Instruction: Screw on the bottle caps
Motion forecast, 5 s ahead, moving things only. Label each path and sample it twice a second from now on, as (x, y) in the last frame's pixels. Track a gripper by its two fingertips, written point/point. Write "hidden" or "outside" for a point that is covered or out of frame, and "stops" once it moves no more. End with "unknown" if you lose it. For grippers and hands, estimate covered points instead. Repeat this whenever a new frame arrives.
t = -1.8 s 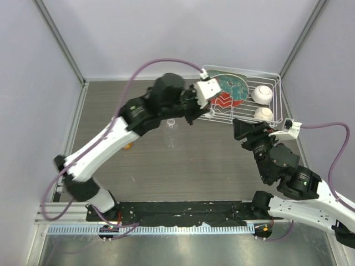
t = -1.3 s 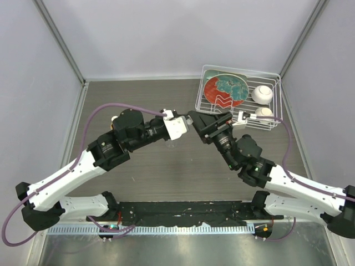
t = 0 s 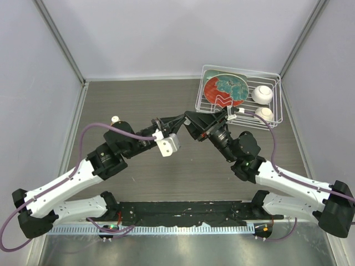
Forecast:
clear plastic bottle: hidden hidden hidden (171, 134) (171, 134) (171, 134) (171, 134) (171, 134) (172, 144) (168, 159) (165, 162)
robot's left gripper: (187, 117)/(187, 117) (187, 117)/(187, 117) (188, 117)/(188, 117) (182, 109)/(189, 123) (159, 109)/(177, 128) (159, 115)/(178, 124) (162, 117)/(179, 124) (169, 121)/(179, 126) (184, 128)/(189, 135) (182, 158)/(185, 166) (182, 156)/(187, 173)
robot's right gripper: (186, 112)/(182, 117) (186, 113)/(183, 117) (187, 115)/(185, 118) (191, 116)/(190, 118) (207, 105)/(210, 106) (217, 107)/(221, 107) (218, 109)/(223, 109) (224, 112)/(228, 112) (226, 111)/(230, 111) (228, 110)/(232, 110) (224, 110)/(229, 110)

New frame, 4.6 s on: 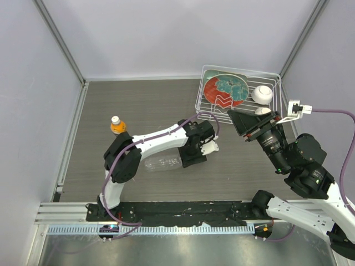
clear plastic bottle: (166, 163) (165, 162) (166, 163) (168, 164) (169, 166) (168, 167) (168, 167) (168, 165) (171, 159) (153, 135) (165, 137)
robot's left gripper: (182, 157)/(186, 168) (179, 156)/(184, 173) (161, 150)/(163, 170) (158, 151)/(155, 170) (156, 157)/(151, 173) (151, 156)/(148, 174) (154, 156)/(152, 173) (153, 157)/(150, 173) (149, 156)/(147, 168) (153, 124)/(158, 141) (170, 146)/(172, 161)
robot's right gripper: (228, 110)/(232, 110) (221, 110)/(226, 110) (217, 108)/(222, 108) (216, 106)/(221, 106) (215, 105)/(220, 106) (216, 105)/(221, 105) (215, 105)/(220, 105) (215, 105)/(220, 105) (217, 105)/(222, 105) (208, 88)/(214, 87) (176, 100)/(180, 95)

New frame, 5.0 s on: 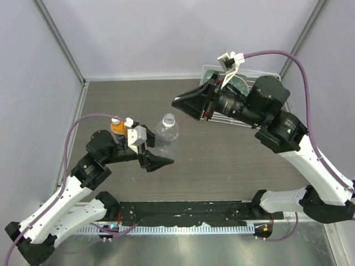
white bottle cap: (177, 100) (167, 107) (165, 111) (165, 111) (163, 112) (163, 112) (160, 111) (154, 111) (155, 111) hidden hidden
clear plastic bottle: (166, 137) (165, 137) (165, 136) (165, 136) (165, 137) (164, 136) (162, 135) (159, 133) (159, 132) (154, 127) (154, 127)
robot's left gripper: (171, 144)/(174, 160) (172, 143)/(175, 157) (172, 145)/(175, 158) (172, 146)/(175, 160) (172, 148)/(175, 161) (171, 147)/(174, 160) (169, 143)/(174, 154) (167, 140)/(173, 151) (165, 138)/(171, 149) (160, 134)/(168, 143) (161, 133)/(169, 143)
robot's right gripper: (174, 102)/(177, 97) (163, 109)/(165, 103) (161, 113)/(163, 107) (161, 113)/(163, 107) (158, 116)/(160, 109) (158, 118)/(160, 111) (152, 115)/(155, 109) (149, 115)/(154, 109) (149, 114)/(154, 109) (148, 109)/(155, 106) (146, 107)/(154, 104)

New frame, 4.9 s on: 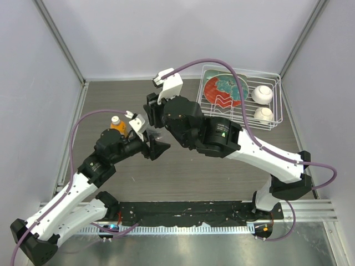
white bottle cap: hidden (146, 104) (138, 103) (143, 114) (149, 127) (153, 139) (154, 139) (154, 136) (156, 132) (158, 114) hidden
clear plastic bottle: (154, 127) (153, 126) (148, 122) (153, 134) (157, 147) (159, 159) (160, 159) (160, 157) (162, 153) (160, 134) (153, 124)
robot's left gripper: (161, 134)/(169, 143) (161, 131)/(169, 141) (161, 128)/(169, 139) (162, 127)/(169, 139) (171, 157)/(169, 173) (174, 162)/(169, 178) (174, 163)/(170, 178) (174, 162)/(170, 177) (174, 158)/(172, 173) (168, 141)/(173, 153) (156, 126)/(166, 135)
robot's right gripper: (146, 107)/(154, 104) (143, 113)/(154, 107) (146, 120)/(162, 108) (168, 124)/(181, 107) (164, 139)/(164, 115) (161, 146)/(153, 123) (152, 145)/(146, 130) (151, 144)/(146, 134) (152, 138)/(149, 131) (152, 118)/(155, 111) (146, 107)/(153, 103)

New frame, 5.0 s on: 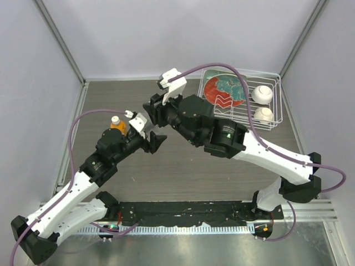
white bottle cap: hidden (141, 98) (150, 107) (156, 142) (153, 148) (153, 148) (153, 148) (153, 146) (158, 125) hidden hidden
clear plastic bottle: (152, 123) (146, 117) (154, 125) (159, 161) (158, 168) (158, 168) (158, 167) (159, 166) (162, 144) (154, 127) (152, 126)
robot's left gripper: (155, 125)/(165, 134) (150, 121)/(161, 128) (162, 132)/(171, 141) (174, 166)/(169, 181) (173, 172)/(166, 187) (173, 173)/(166, 188) (173, 172)/(166, 187) (173, 170)/(167, 185) (172, 149)/(174, 163) (158, 134)/(166, 143) (155, 134)/(164, 143)
robot's right gripper: (145, 107)/(152, 102) (139, 109)/(152, 103) (147, 116)/(167, 101) (167, 150)/(168, 123) (156, 159)/(151, 138) (152, 153)/(147, 137) (152, 154)/(148, 142) (151, 151)/(149, 142) (155, 128)/(157, 121) (150, 109)/(156, 105) (150, 108)/(158, 105)

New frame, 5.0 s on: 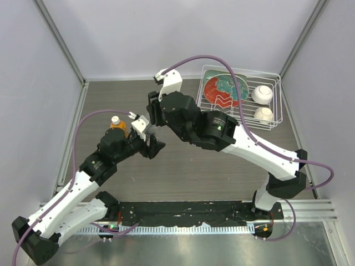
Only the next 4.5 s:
white bottle cap: hidden (159, 122) (155, 143) (152, 150) (151, 149) (153, 144) (159, 129) hidden hidden (159, 140)
clear plastic bottle: (152, 126) (159, 138) (159, 162) (157, 170) (157, 169) (158, 164) (161, 146) (158, 137) (155, 127) (157, 143)
robot's left gripper: (155, 134)/(165, 143) (165, 141)/(171, 152) (172, 172)/(166, 187) (171, 175)/(163, 190) (171, 175)/(163, 190) (173, 171)/(166, 186) (169, 145)/(172, 158) (151, 130)/(161, 138) (150, 125)/(161, 132) (170, 144)/(173, 157)
robot's right gripper: (148, 108)/(158, 105) (148, 117)/(165, 100) (163, 154)/(161, 129) (153, 155)/(147, 138) (149, 155)/(145, 144) (150, 151)/(148, 142) (154, 122)/(158, 115) (148, 103)/(156, 100) (138, 99)/(153, 93) (157, 118)/(167, 102)

